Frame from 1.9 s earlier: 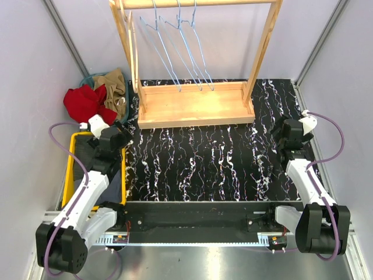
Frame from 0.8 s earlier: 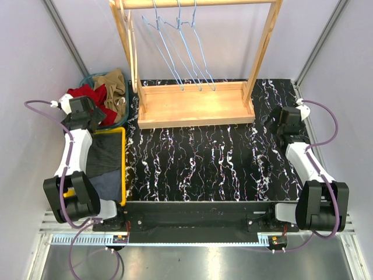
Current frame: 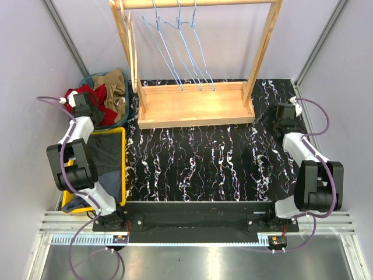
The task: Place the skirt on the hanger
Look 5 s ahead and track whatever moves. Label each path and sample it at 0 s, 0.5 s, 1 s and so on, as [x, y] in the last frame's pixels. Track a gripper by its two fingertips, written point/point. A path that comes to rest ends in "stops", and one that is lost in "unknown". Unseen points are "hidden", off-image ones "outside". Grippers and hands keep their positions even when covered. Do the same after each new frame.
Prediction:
red skirt: [90, 106] [98, 107] [92, 114] [119, 136] [131, 155] [131, 159] [131, 159] [131, 159] [147, 155] [169, 155] [186, 162]
left gripper: [104, 118]/[100, 110] [98, 92]/[96, 89] [80, 68]/[78, 64] [84, 78]/[81, 74] [102, 97]/[100, 94] [101, 100]/[100, 97] [101, 101]/[99, 98] [102, 101]/[100, 98] [120, 100]/[119, 97] [146, 104]/[142, 96] [170, 127]/[160, 105]
right gripper: [259, 121]/[271, 106] [260, 117]/[273, 102] [265, 115]/[279, 98] [265, 117]/[282, 99] [230, 139]/[243, 124] [183, 183]/[179, 168] [155, 194]/[146, 178] [150, 190]/[145, 181] [173, 177]/[172, 171] [201, 165]/[201, 160] [217, 161]/[215, 157]

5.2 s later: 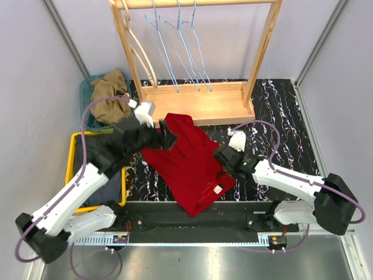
red skirt: [187, 163] [187, 163] [186, 163] [184, 157] [184, 150] [197, 140] [205, 167] stops
wooden hanger: [139, 47] [134, 47] [131, 47] stops
left gripper: [173, 146]/[164, 121] [185, 200]/[190, 176] [199, 215]/[205, 202] [193, 197]/[196, 189] [182, 174]/[182, 170] [155, 124]/[156, 121] [165, 140]/[166, 136] [174, 155]/[175, 152] [178, 157]/[179, 153] stops
right gripper: [216, 157]/[214, 154] [216, 152]/[214, 148] [216, 151]/[214, 146] [220, 149]/[218, 145] [226, 146]/[224, 142] [239, 126]/[238, 122] [237, 138]/[238, 132] [230, 153]/[234, 131] [223, 108]/[217, 90] [205, 74]/[199, 57] [197, 56]/[193, 41]

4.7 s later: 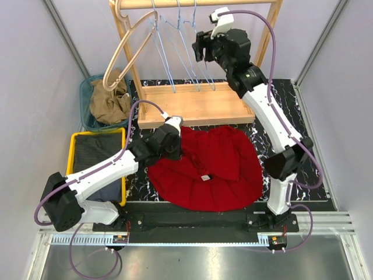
light blue wire hanger: [198, 51] [198, 51] [202, 48] [213, 90] [224, 136] [228, 157] [227, 160] [221, 162] [206, 164] [196, 164] [200, 161]
left gripper: [180, 158]/[181, 155] [180, 158]/[182, 155] [180, 158]/[182, 155] [178, 156]/[180, 153] [175, 153]/[178, 151] [173, 153]/[175, 150] [171, 153]/[173, 151] [171, 153]/[173, 151] [176, 155]/[179, 152] [182, 161]/[177, 145] [166, 163]/[170, 140]
right gripper: [198, 61]/[194, 44] [196, 53]/[192, 39] [201, 47]/[198, 40] [213, 89]/[210, 84] [225, 136]/[223, 132] [230, 158]/[228, 155] [228, 159]/[226, 156] [222, 161]/[219, 158] [205, 163]/[204, 160] [195, 162]/[194, 159] [196, 158]/[196, 155]

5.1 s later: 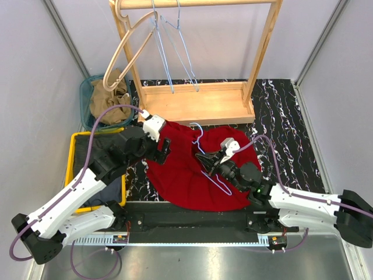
light blue wire hanger: [202, 160] [209, 164] [209, 166] [208, 167] [208, 168] [207, 171] [206, 173] [204, 173] [201, 172] [199, 171] [197, 170]
left gripper: [163, 163]/[168, 140] [159, 168]/[175, 153] [164, 161]/[178, 149] [168, 157]/[180, 147] [172, 161]/[187, 152] [181, 164]/[192, 158] [178, 170]/[194, 164] [168, 171]/[183, 158] [169, 175]/[180, 162] [170, 171]/[178, 163] [170, 170]/[178, 162]
right gripper: [197, 157]/[196, 154] [203, 162]/[203, 160] [201, 164]/[202, 161] [200, 165]/[201, 163] [200, 168]/[201, 166] [200, 171]/[201, 169] [200, 173]/[200, 170] [198, 173]/[198, 170] [196, 171]/[197, 169] [195, 170]/[195, 168] [193, 168]/[193, 166]

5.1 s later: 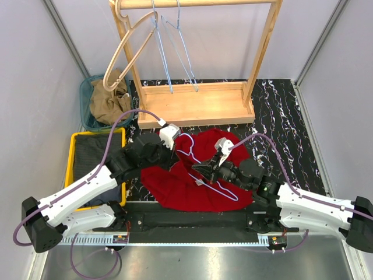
red skirt: [197, 171] [197, 171] [196, 171] [196, 171] [196, 172] [196, 173] [196, 174] [193, 177] [191, 175] [185, 173] [186, 172]
light blue wire hanger: [196, 169] [194, 169] [192, 168] [197, 168] [201, 171] [203, 173] [203, 176] [197, 166] [184, 147] [181, 143] [178, 144]
left gripper: [170, 170]/[178, 162] [172, 173]/[184, 162] [171, 172]/[179, 150] [165, 168]/[178, 152] [166, 166]/[182, 153] [169, 174]/[186, 166] [167, 170]/[178, 164] [166, 168]/[173, 162] [164, 161]/[168, 156] [161, 160]/[165, 156] [157, 164]/[160, 158]
right gripper: [192, 168]/[193, 166] [190, 167]/[190, 165] [187, 166]/[188, 164] [193, 166]/[194, 164] [196, 169]/[197, 167] [198, 172]/[198, 170] [199, 172]/[199, 170] [210, 172]/[208, 163] [225, 179]/[220, 158] [219, 182]/[220, 164] [222, 164]/[221, 155]

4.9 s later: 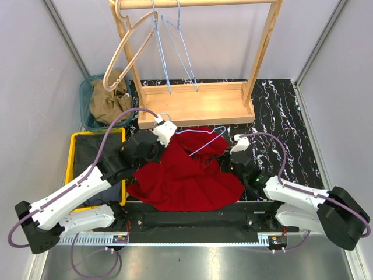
red skirt: [186, 173] [188, 172] [189, 170] [195, 167] [200, 164] [208, 165] [209, 173] [206, 177] [202, 178] [200, 180] [198, 182]
light blue wire hanger: [178, 144] [175, 145] [174, 144] [183, 140] [190, 137] [199, 139] [205, 151] [206, 159] [206, 160] [207, 163] [205, 168]
left gripper: [158, 163]/[161, 157] [153, 167]/[156, 162] [153, 164]/[157, 159] [167, 161]/[171, 156] [179, 158]/[183, 154] [183, 157]/[187, 153] [182, 168]/[187, 163] [178, 172]/[187, 165] [174, 172]/[188, 165] [173, 174]/[188, 169] [170, 176]/[186, 171]
right gripper: [221, 169]/[221, 158] [222, 146]/[223, 143] [226, 142]/[226, 139] [231, 135]/[232, 132] [227, 129]/[228, 126] [221, 136]/[222, 133] [225, 157]/[221, 149] [226, 165]/[216, 156] [224, 170]/[209, 160] [223, 167]/[212, 154] [222, 170]/[208, 159]

